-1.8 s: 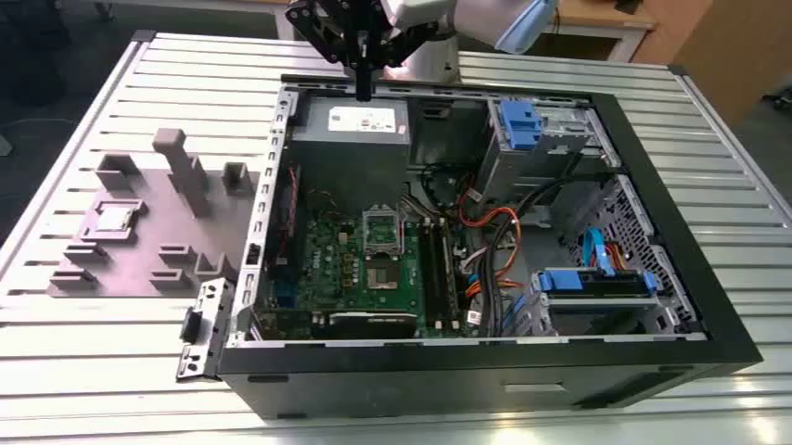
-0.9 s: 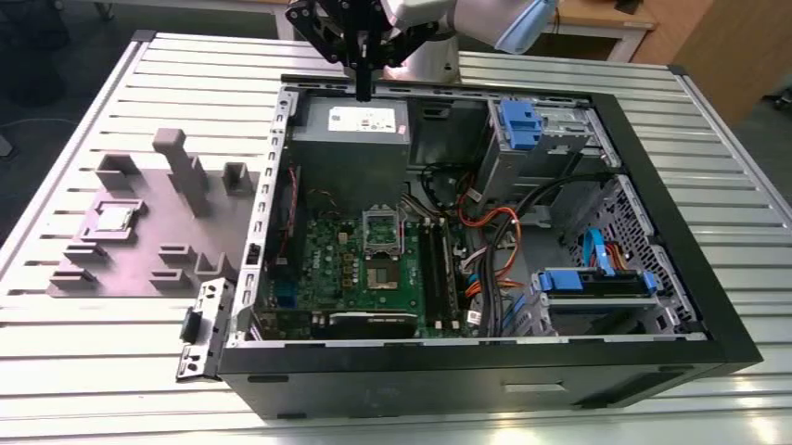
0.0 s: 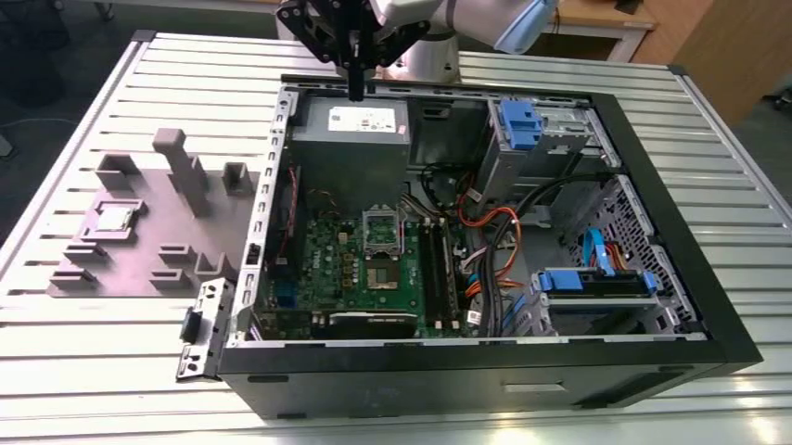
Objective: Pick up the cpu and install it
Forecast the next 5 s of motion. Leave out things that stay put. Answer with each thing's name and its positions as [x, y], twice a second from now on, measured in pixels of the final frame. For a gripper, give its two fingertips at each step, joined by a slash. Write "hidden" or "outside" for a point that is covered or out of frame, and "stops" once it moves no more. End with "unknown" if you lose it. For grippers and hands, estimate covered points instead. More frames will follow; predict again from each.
gripper: [359, 100]/[359, 100] [358, 100]/[358, 100] [358, 100]/[358, 100] [356, 100]/[356, 100] [351, 100]/[351, 100] [350, 100]/[349, 99] [350, 100]/[349, 99] [346, 99]/[345, 99] [336, 99]/[335, 99] [330, 99]/[329, 99] [329, 99]/[328, 99]

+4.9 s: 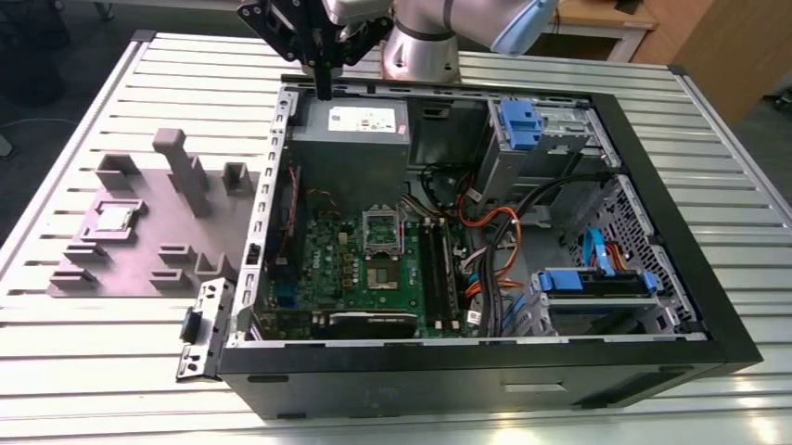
gripper: [329, 99]/[328, 99] [328, 99]/[328, 99] [326, 99]/[325, 99] [320, 99]/[319, 99] [313, 99]/[312, 99] [306, 99]/[306, 99] [300, 99]/[299, 99] [294, 98]/[293, 98] [292, 98]/[292, 98] stops

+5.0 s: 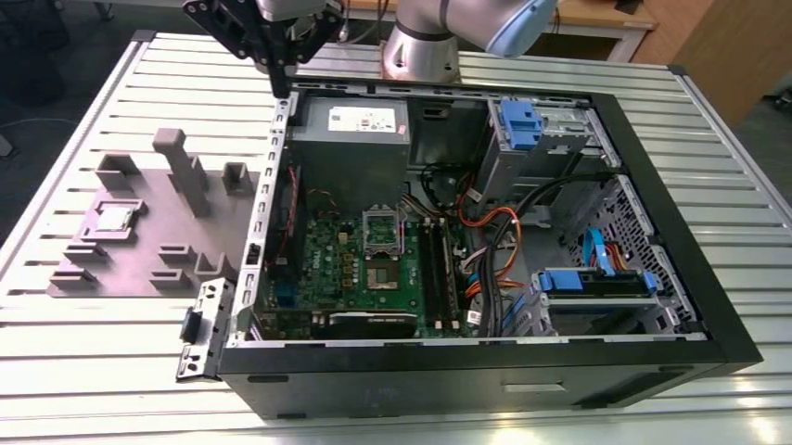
gripper: [286, 98]/[286, 98] [276, 99]/[275, 99] [261, 98]/[260, 98] [251, 98]/[250, 98] [239, 98]/[239, 98] [230, 98]/[230, 98] [221, 98]/[221, 98] [213, 98]/[212, 98] [205, 99]/[204, 99] [197, 99]/[196, 99] [190, 100]/[189, 99]

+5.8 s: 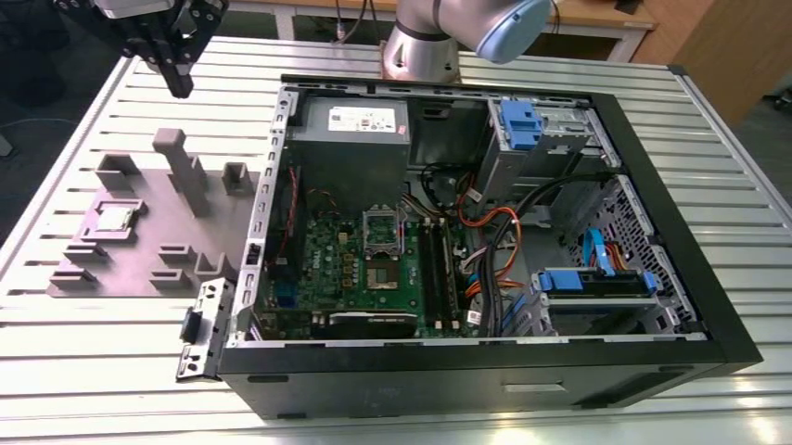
gripper: [188, 100]/[187, 100] [188, 100]/[187, 100] [183, 100]/[182, 100] [174, 100]/[174, 100] [164, 100]/[164, 100] [155, 100]/[154, 100] [148, 102]/[147, 102] [142, 105]/[142, 105] [135, 109]/[134, 109] stops

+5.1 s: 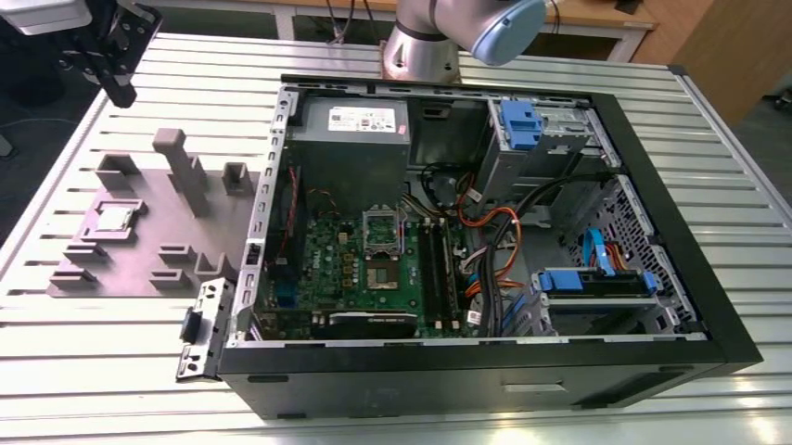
gripper: [132, 110]/[131, 110] [132, 110]/[131, 110] [124, 111]/[124, 111] [111, 113]/[110, 113] [102, 118]/[102, 118] [95, 125]/[95, 125] [81, 131]/[80, 131] [71, 138]/[71, 138] [69, 144]/[68, 144] [71, 151]/[71, 151] [75, 156]/[75, 156]

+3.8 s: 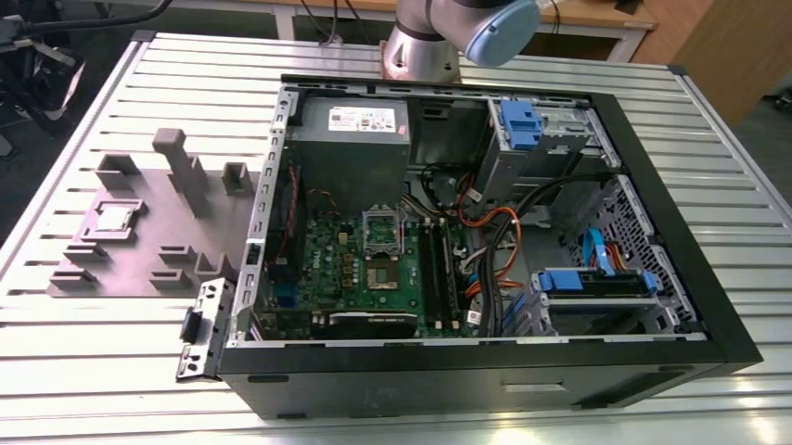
gripper: [69, 141]/[68, 141] [70, 148]/[69, 148] [74, 154]/[73, 154] [75, 157]/[75, 157] [76, 157]/[75, 157] [76, 157]/[75, 157] [81, 158]/[71, 157] [92, 157]/[59, 156] [99, 156]/[50, 155] stops

